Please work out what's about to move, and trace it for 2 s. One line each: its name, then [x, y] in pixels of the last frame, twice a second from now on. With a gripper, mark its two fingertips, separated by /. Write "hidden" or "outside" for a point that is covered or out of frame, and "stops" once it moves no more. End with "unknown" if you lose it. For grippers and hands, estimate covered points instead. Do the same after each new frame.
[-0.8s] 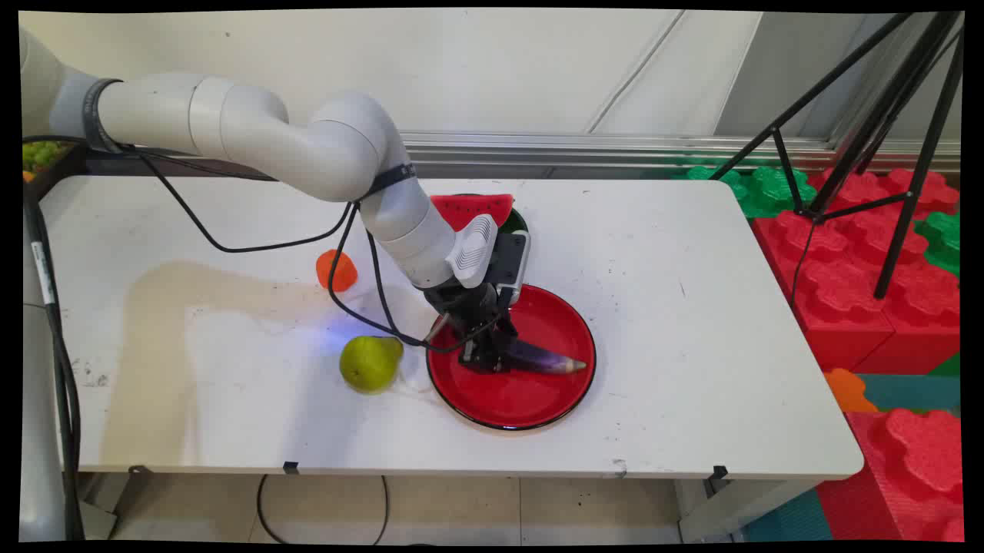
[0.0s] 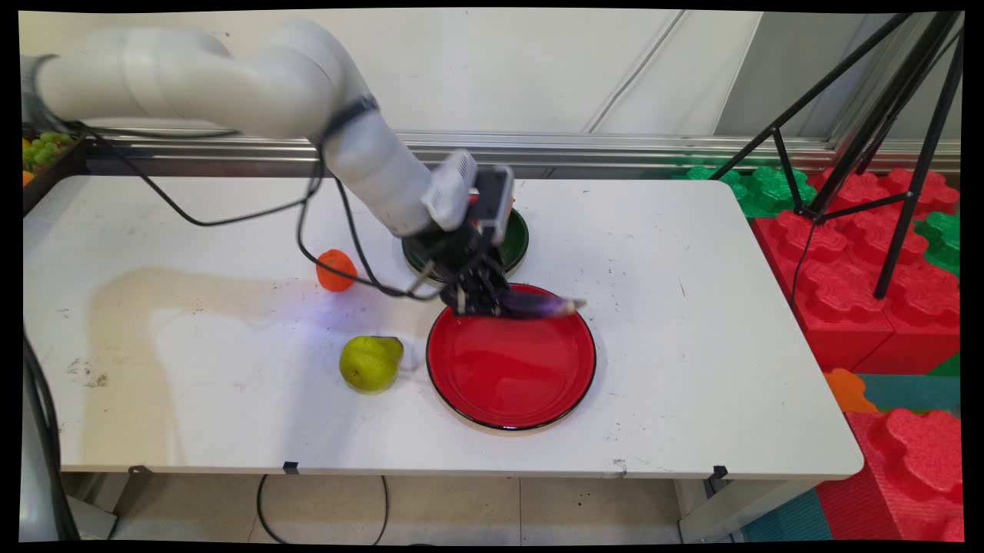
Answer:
purple eggplant: [509, 304] [432, 265] [358, 241] [309, 260] [315, 287]
black robot gripper: [481, 313]/[489, 293] [404, 277]/[411, 257] [329, 257]/[335, 237] [285, 277]/[288, 255] [292, 303]/[294, 281]

